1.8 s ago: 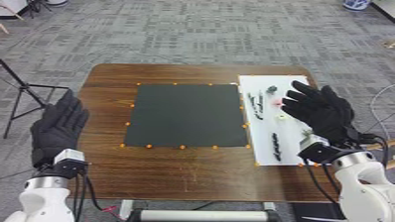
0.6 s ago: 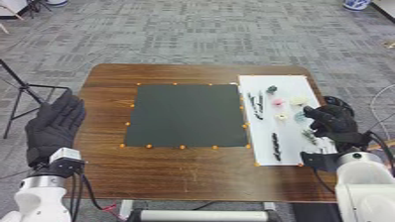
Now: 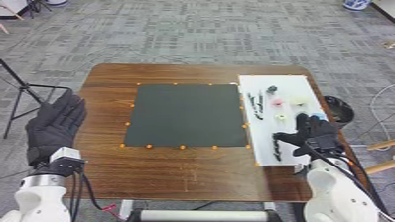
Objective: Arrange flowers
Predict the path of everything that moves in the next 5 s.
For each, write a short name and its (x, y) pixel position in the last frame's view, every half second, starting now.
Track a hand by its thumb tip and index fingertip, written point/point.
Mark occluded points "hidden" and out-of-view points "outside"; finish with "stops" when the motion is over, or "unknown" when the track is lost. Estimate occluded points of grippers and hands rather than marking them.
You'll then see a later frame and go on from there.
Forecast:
narrow green leafy sprig: (276, 147) (276, 147) (276, 147) (276, 147) hidden hidden hidden (177, 105) (161, 118) (148, 134) (150, 158)
left robot hand: (45, 103)/(70, 89) (46, 103)/(70, 89) (46, 103)/(70, 89) (46, 103)/(70, 89) (42, 104)/(67, 90) (32, 108)/(61, 95) (21, 113)/(54, 101) (10, 118)/(46, 107) (19, 115)/(50, 103) (25, 113)/(52, 99) (20, 113)/(49, 99)
right robot hand: (274, 136)/(301, 115) (270, 141)/(291, 121) (271, 145)/(285, 124) (273, 148)/(279, 128) (279, 149)/(288, 129) (250, 136)/(259, 116) (212, 120)/(221, 99) (173, 104)/(182, 82) (155, 119)/(164, 97) (139, 134)/(148, 115) (134, 156)/(143, 140)

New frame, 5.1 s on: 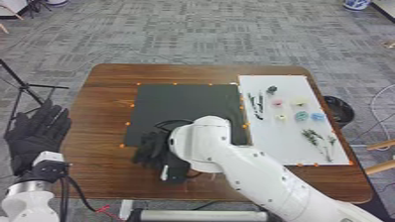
narrow green leafy sprig: (150, 160) (146, 151) (147, 146) (152, 144) (152, 145) (152, 145) (154, 142) (149, 135) (148, 147) (149, 146) (155, 140)
left robot hand: (20, 113)/(49, 99) (25, 112)/(52, 99) (24, 113)/(51, 99) (25, 113)/(52, 100) (29, 112)/(56, 98) (30, 111)/(57, 97) (29, 111)/(56, 97) (29, 111)/(56, 96) (32, 109)/(59, 95) (29, 109)/(57, 95) (28, 110)/(56, 95)
right robot hand: (133, 160)/(143, 144) (133, 157)/(141, 141) (139, 149)/(147, 133) (145, 138)/(152, 123) (143, 144)/(148, 129) (143, 148)/(147, 131) (149, 133)/(152, 118) (139, 135)/(141, 123) (134, 154)/(137, 140) (143, 154)/(143, 141) (153, 147)/(154, 131)

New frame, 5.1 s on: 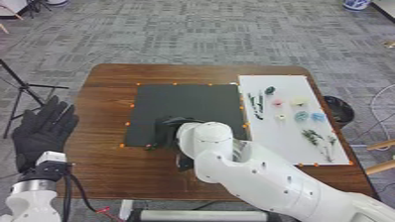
narrow green leafy sprig: (157, 139) (157, 140) (166, 143) (177, 146) (176, 148) (176, 146) (178, 141) hidden hidden hidden (162, 136)
left robot hand: (28, 110)/(56, 96) (29, 110)/(57, 96) (27, 111)/(55, 96) (25, 112)/(52, 97) (28, 111)/(55, 97) (30, 112)/(58, 98) (33, 112)/(60, 98) (37, 111)/(64, 98) (41, 110)/(68, 98) stops
right robot hand: (156, 145)/(157, 129) (156, 145)/(155, 131) (160, 141)/(158, 125) (166, 134)/(164, 117) (166, 150)/(164, 134) (167, 154)/(164, 138) (170, 146)/(167, 132) (166, 147)/(165, 132) (161, 147)/(163, 132) (160, 144)/(160, 129) (158, 143)/(158, 127)

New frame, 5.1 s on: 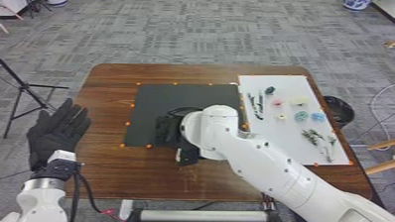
bushy branching green sprig: (319, 143) (319, 143) (319, 143) hidden hidden hidden (319, 143) (315, 144) (286, 139) (241, 128) (197, 118)
left robot hand: (43, 111)/(70, 98) (46, 108)/(72, 96) (45, 106)/(71, 94) (44, 101)/(70, 89) (42, 97)/(69, 84) (41, 96)/(68, 83) (41, 97)/(68, 84) (41, 99)/(68, 86) (43, 98)/(70, 86) (47, 96)/(73, 84) (50, 93)/(75, 82)
right robot hand: (157, 143)/(158, 126) (150, 144)/(152, 129) (148, 146)/(143, 136) (207, 132)/(211, 127) (265, 119)/(278, 118) (296, 123)/(310, 122) (309, 139)/(319, 135) (319, 147)/(323, 141) (294, 141)/(296, 134) (249, 130)/(251, 123) (203, 119)/(206, 112)

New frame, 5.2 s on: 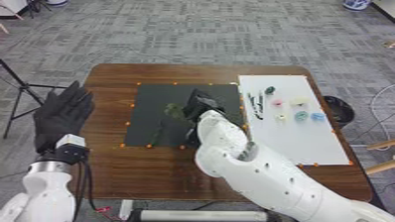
bushy branching green sprig: (179, 113) (184, 126) (183, 128) (181, 128) (177, 129) stops
left robot hand: (51, 92)/(77, 81) (53, 91)/(80, 80) (53, 92)/(80, 82) (53, 94)/(80, 83) (55, 94)/(81, 84) (55, 96)/(81, 86) (43, 100)/(69, 89) (31, 103)/(57, 90) (35, 100)/(62, 88) (37, 100)/(64, 89) (41, 101)/(66, 89)
right robot hand: (185, 115)/(188, 107) (185, 127)/(190, 118) (182, 123)/(192, 114) (181, 118)/(193, 110) (180, 124)/(190, 114) (180, 125)/(189, 114) (202, 109)/(216, 100) (271, 95)/(288, 98) (257, 107)/(277, 92) (246, 110)/(262, 92) (246, 109)/(255, 94)

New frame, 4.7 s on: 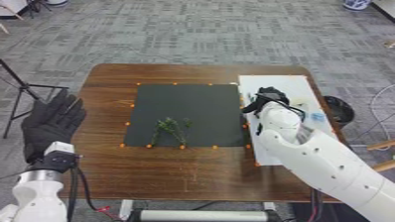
dark forked stem: (256, 105) (251, 107) (243, 107) (236, 108) (218, 123) (210, 130) stops
left robot hand: (38, 101)/(65, 89) (43, 101)/(67, 89) (43, 102)/(67, 90) (42, 103)/(67, 91) (46, 103)/(69, 91) (48, 103)/(70, 91) (46, 104)/(69, 92) (47, 104)/(70, 91) (49, 101)/(72, 89) (51, 98)/(74, 87) (52, 97)/(75, 86)
right robot hand: (243, 110)/(259, 93) (249, 109)/(252, 94) (247, 109)/(250, 98) (245, 110)/(248, 101) (227, 124)/(229, 117) (216, 132)/(220, 124) (213, 132)/(220, 124) (224, 124)/(234, 110) (260, 116)/(270, 101) (272, 121)/(283, 104) (279, 123)/(283, 106)

